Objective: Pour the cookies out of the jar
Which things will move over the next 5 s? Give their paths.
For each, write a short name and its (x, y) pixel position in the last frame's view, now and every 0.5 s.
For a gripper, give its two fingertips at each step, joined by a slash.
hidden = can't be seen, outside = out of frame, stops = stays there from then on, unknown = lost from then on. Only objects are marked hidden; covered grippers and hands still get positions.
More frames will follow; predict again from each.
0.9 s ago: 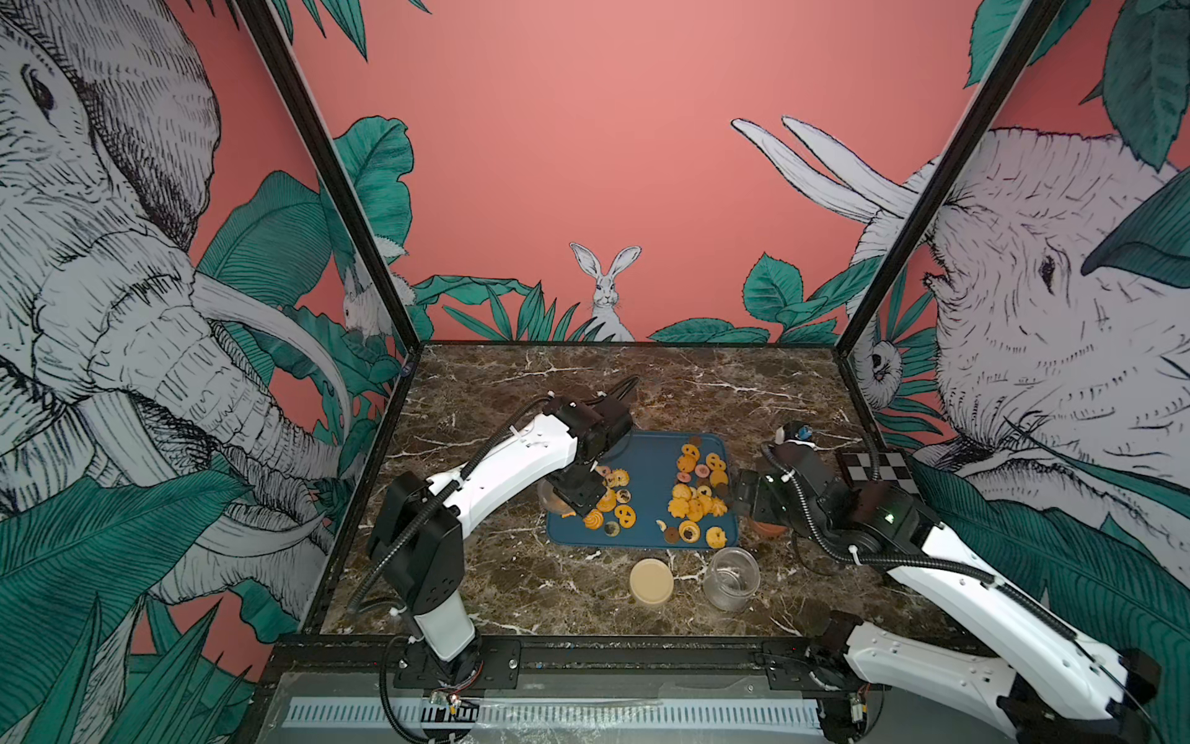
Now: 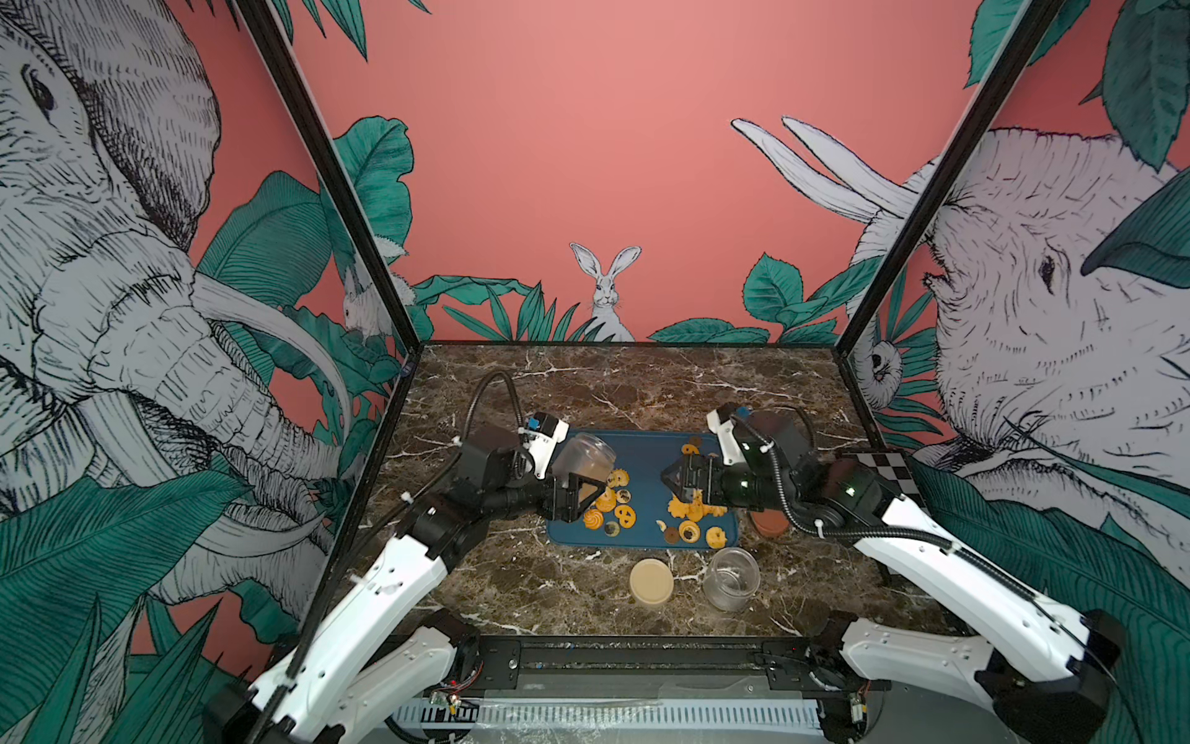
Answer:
clear plastic jar: (582, 465) (574, 477) (574, 478) (580, 477) (619, 485) (596, 541) (574, 570) stops
robot's left gripper: (572, 476)/(604, 488) (577, 473)/(600, 504) (580, 471)/(602, 506) (580, 472)/(603, 505) (536, 455)/(579, 469) (491, 457)/(544, 456) (469, 465)/(524, 458) (467, 467)/(521, 460) (456, 457)/(513, 453) (421, 448)/(471, 442) (452, 448)/(499, 449)
robot's right gripper: (661, 477)/(704, 482) (585, 478)/(622, 473) (560, 479)/(595, 477) (558, 480)/(590, 479) (620, 471)/(661, 466) (575, 561)/(609, 527) (554, 583)/(581, 543) (541, 581)/(573, 535) (594, 495)/(642, 459) (782, 445)/(843, 452) (781, 461)/(829, 464)

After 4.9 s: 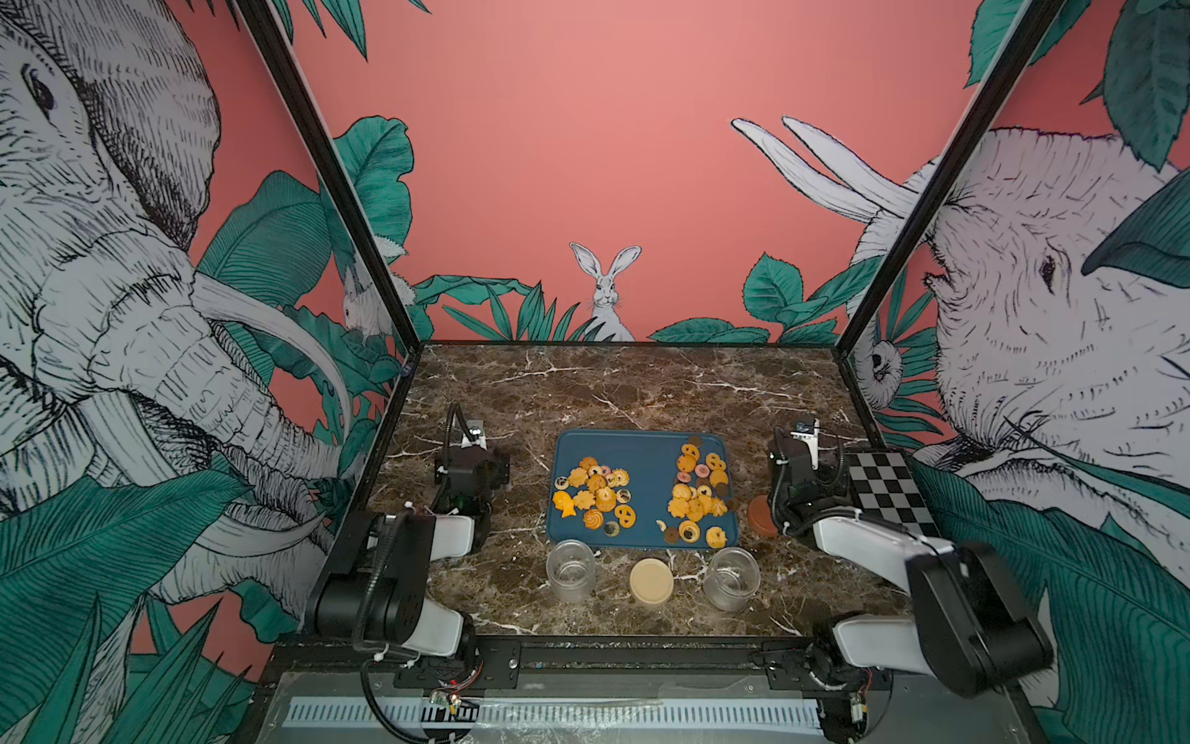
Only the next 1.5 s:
robot's right gripper: (791, 451)/(842, 459) (771, 447)/(817, 450) stops

